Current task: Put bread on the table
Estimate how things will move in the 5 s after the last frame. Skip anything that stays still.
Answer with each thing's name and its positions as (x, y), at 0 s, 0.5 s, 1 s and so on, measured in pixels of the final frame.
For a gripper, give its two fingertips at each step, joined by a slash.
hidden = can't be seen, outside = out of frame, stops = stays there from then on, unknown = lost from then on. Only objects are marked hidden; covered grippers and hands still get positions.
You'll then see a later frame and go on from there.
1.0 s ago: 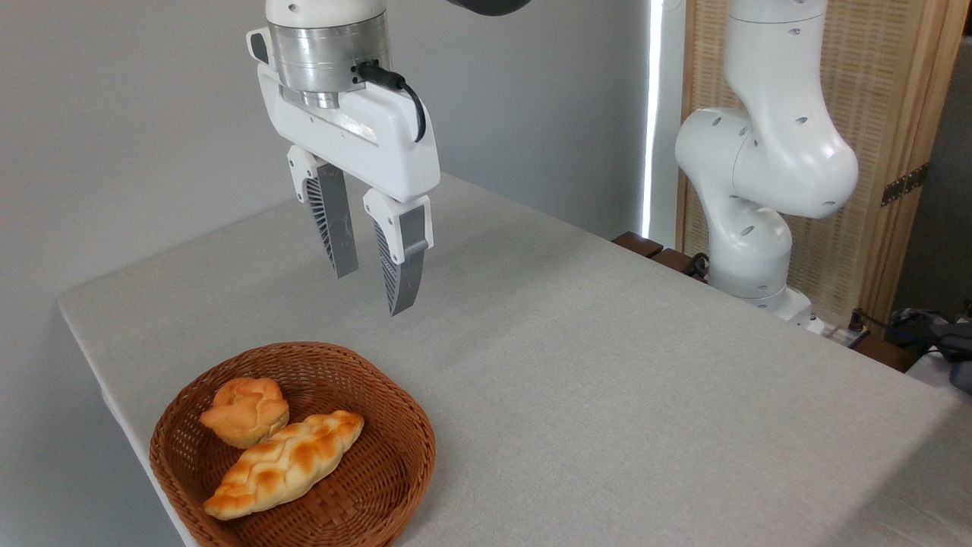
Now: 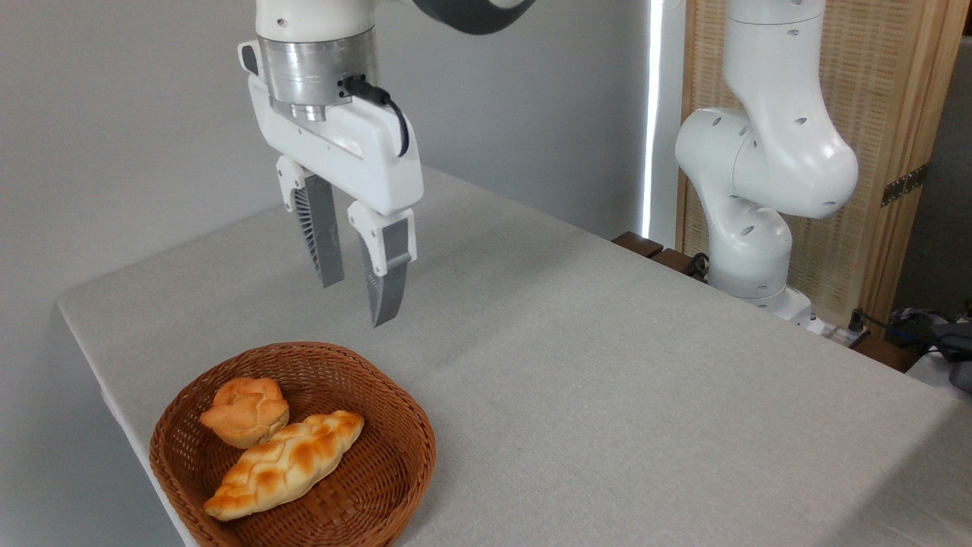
small round bread bun: (245, 412) (245, 412) (245, 412) (245, 412) (247, 412) (248, 413) (248, 413) (246, 416) (266, 368) (386, 311) (421, 325)
robot gripper: (333, 283)/(384, 322) (257, 322)/(303, 368) (216, 351)/(261, 397) (217, 372)/(261, 418) (225, 384)/(265, 428) (229, 387)/(263, 429) (229, 387)/(263, 428) (235, 395)/(257, 422) (255, 340)/(278, 368) (374, 290)/(393, 311) (409, 305)/(427, 325)

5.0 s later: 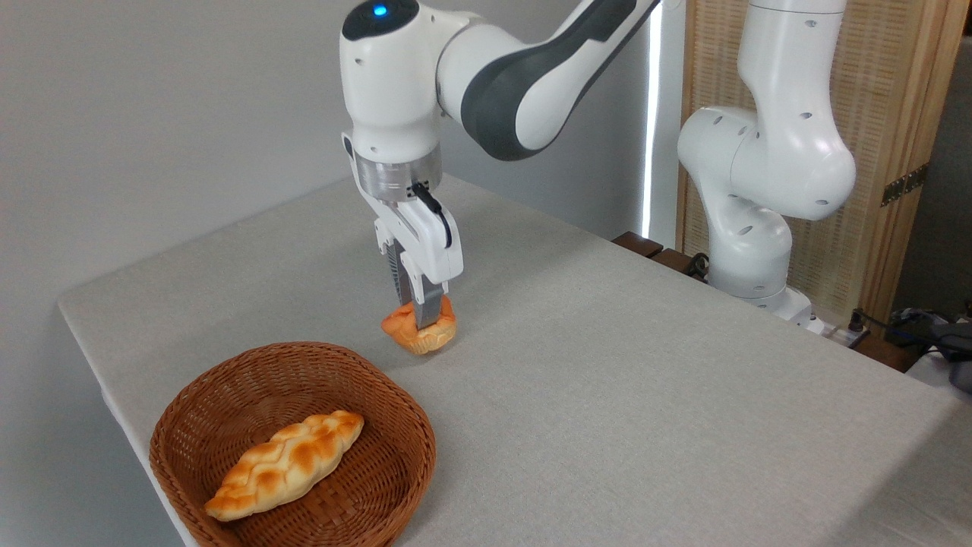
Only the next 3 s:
robot gripper: (409, 305)/(427, 325) (410, 311)/(434, 339) (386, 292)/(421, 334) (353, 268)/(394, 311) (326, 249)/(372, 291) (330, 249)/(375, 291) (343, 261)/(387, 299)

